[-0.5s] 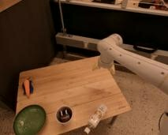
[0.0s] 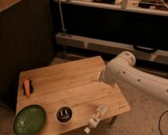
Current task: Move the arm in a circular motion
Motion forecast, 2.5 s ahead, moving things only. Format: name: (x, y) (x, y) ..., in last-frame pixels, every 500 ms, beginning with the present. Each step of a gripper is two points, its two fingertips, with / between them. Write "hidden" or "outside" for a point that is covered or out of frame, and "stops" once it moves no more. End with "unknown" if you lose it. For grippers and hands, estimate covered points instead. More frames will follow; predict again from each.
robot's right gripper: (93, 80)/(112, 86) (74, 91)/(96, 93) (46, 92)/(70, 87) (33, 82)/(56, 74) (45, 70)/(64, 65) (59, 62)/(76, 59)

